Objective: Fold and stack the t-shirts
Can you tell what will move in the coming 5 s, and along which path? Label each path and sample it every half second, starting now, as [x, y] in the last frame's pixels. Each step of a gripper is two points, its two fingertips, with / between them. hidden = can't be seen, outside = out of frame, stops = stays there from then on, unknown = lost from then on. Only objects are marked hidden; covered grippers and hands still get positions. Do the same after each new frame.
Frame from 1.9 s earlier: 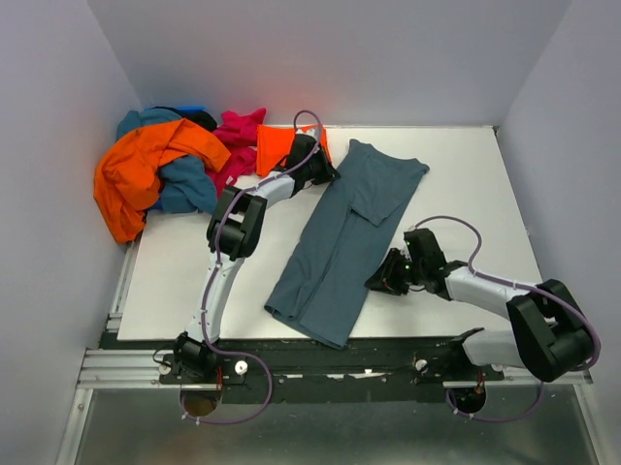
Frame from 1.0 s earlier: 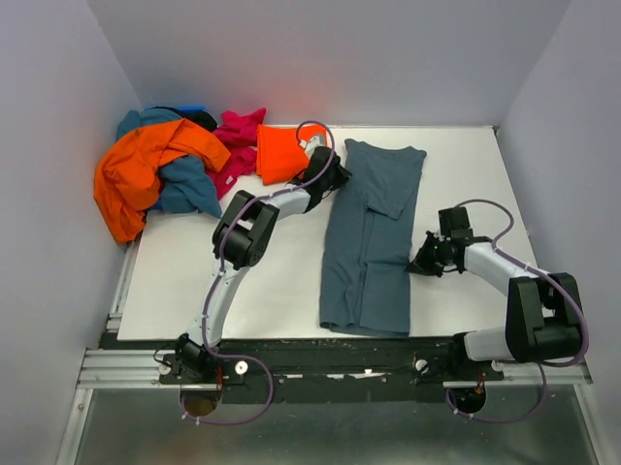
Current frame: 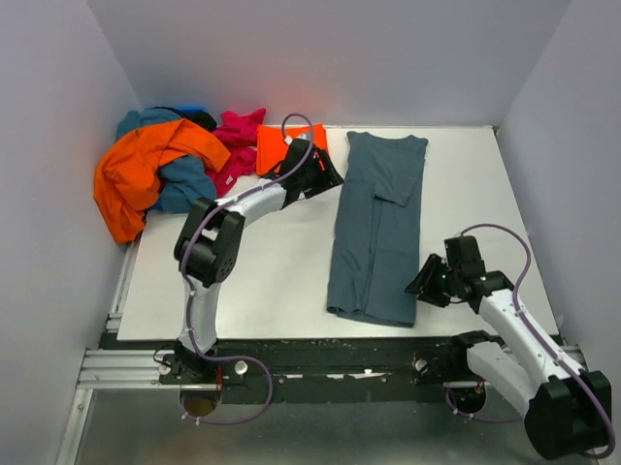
robot's left gripper: [325, 189]/[344, 179] [307, 267]/[328, 263] [291, 281]/[317, 277] [282, 286]/[311, 281] [291, 294]/[317, 290] [311, 305]/[330, 303] [331, 314]/[340, 311] [333, 295]/[333, 295] [314, 314]/[330, 314] [325, 307]/[340, 306] [330, 309]/[339, 309]
robot's right gripper: [407, 289]/[419, 297] [391, 298]/[402, 303] [354, 297]/[366, 300] [360, 305]/[360, 305] [369, 313]/[369, 313] [369, 311]/[370, 312] [369, 312]/[370, 312] [367, 311]/[367, 311] [362, 315]/[371, 319] [400, 317]/[410, 320] [414, 322]/[425, 325]

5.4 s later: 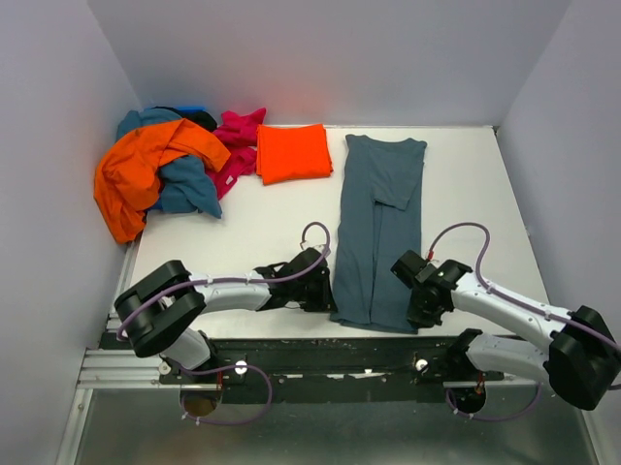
slate blue t-shirt: [380, 234] [380, 234] [380, 233] [382, 220] [382, 204] [383, 197] stops
robot's left gripper: [334, 310]/[338, 309] [330, 312]/[336, 311] [334, 315]/[334, 315] [342, 286]/[342, 286] [344, 213]/[344, 213] [345, 195]/[345, 195] [338, 185]/[355, 179] [321, 213]/[337, 208] [330, 220]/[341, 217] [330, 236]/[341, 233] [332, 243]/[343, 241]
robot's right gripper: [415, 324]/[418, 325] [412, 318]/[412, 318] [412, 316]/[412, 316] [421, 288]/[421, 288] [427, 234]/[427, 234] [426, 204]/[426, 204] [419, 193]/[435, 202] [420, 232]/[431, 238] [417, 238]/[425, 243] [417, 250]/[423, 253] [419, 253]/[421, 254]

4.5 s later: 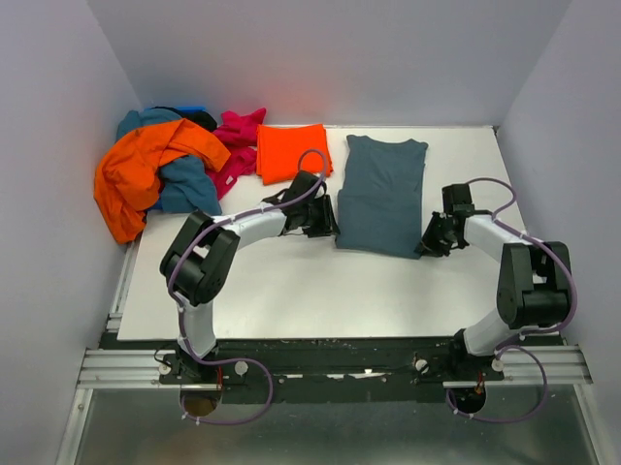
slate blue t-shirt: [382, 198] [383, 198] [383, 199] [381, 213] [379, 222] stops
robot's left gripper: [330, 235]/[341, 232] [331, 243]/[342, 241] [342, 246]/[344, 246] [333, 260]/[333, 260] [319, 257]/[333, 255] [325, 215]/[339, 212] [326, 217]/[339, 215] [338, 217]/[339, 217] [340, 209]/[340, 209] [345, 203]/[345, 203] [342, 211]/[348, 210]
robot's right gripper: [417, 249]/[422, 253] [419, 253]/[421, 254] [419, 253]/[419, 253] [420, 270]/[422, 272] [418, 249]/[427, 255] [414, 226]/[422, 231] [412, 226]/[418, 229] [415, 226]/[415, 226] [419, 218]/[419, 218] [426, 224]/[426, 224] [424, 227]/[425, 228]

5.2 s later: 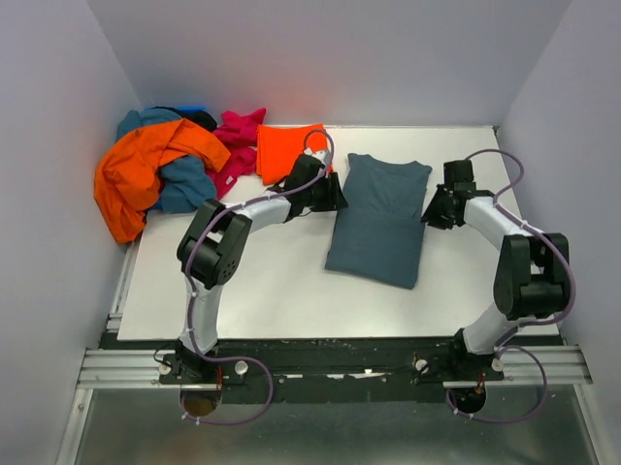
robot's left gripper: [334, 206]/[349, 204] [343, 224]/[343, 224] [347, 250]/[347, 250] [340, 260]/[340, 260] [346, 262]/[346, 262] [337, 264]/[337, 264] [315, 262]/[327, 263] [316, 265]/[327, 266] [320, 264]/[332, 265] [328, 266]/[330, 266] [326, 263]/[326, 263]
robot's right gripper: [424, 219]/[430, 223] [406, 246]/[406, 246] [368, 256]/[368, 256] [366, 265]/[366, 265] [370, 273]/[370, 273] [378, 269]/[379, 270] [412, 272]/[420, 277] [410, 285]/[416, 289] [411, 285]/[411, 286] [411, 285]/[411, 285] [414, 279]/[414, 279]

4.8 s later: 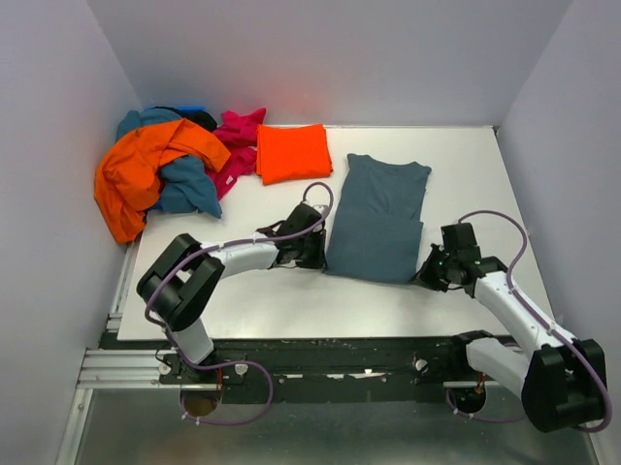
slate blue t-shirt: [379, 220] [375, 228] [375, 216] [376, 205] [376, 196] stops
robot's left gripper: [327, 267]/[327, 267] [327, 270]/[327, 270] [328, 242]/[328, 242] [335, 179]/[335, 179] [329, 161]/[348, 153] [321, 168]/[341, 160] [304, 179]/[322, 171] [285, 195]/[291, 179] [283, 180]/[286, 165] [281, 179]/[283, 171] [275, 185]/[275, 185]
robot's right gripper: [413, 280]/[413, 280] [412, 282]/[412, 282] [419, 249]/[419, 249] [420, 197]/[420, 197] [410, 162]/[424, 173] [416, 170]/[429, 179] [414, 178]/[425, 187] stops

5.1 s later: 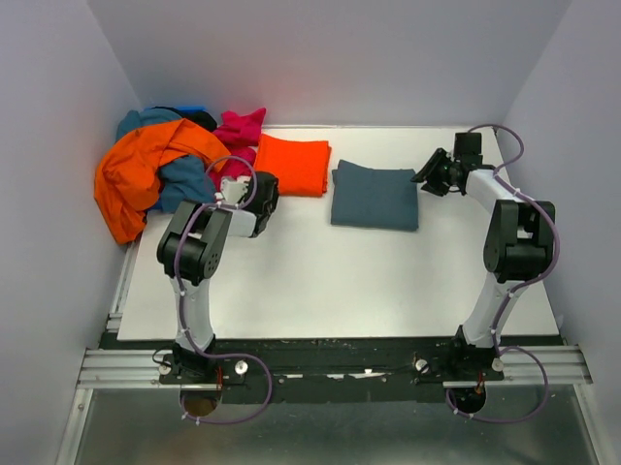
folded orange t-shirt: [291, 166] [283, 199] [285, 212] stops
robot's left gripper: [272, 189]/[272, 189] [260, 223]/[260, 223] [266, 249]/[269, 235] [265, 202]/[289, 180] [307, 185]/[334, 175] [326, 174]/[348, 166] [332, 175]/[347, 168] [337, 174]/[343, 170] [338, 173]/[344, 169] [337, 173]/[343, 169] [341, 170]/[342, 170]
robot's right gripper: [413, 179]/[423, 187] [414, 181]/[424, 189] [413, 181]/[424, 190] [413, 179]/[427, 190] [412, 183]/[424, 192] [410, 182]/[422, 190] [410, 177]/[421, 185] [407, 175]/[417, 182] [406, 174]/[424, 185] [408, 176]/[418, 182] [407, 179]/[407, 179]

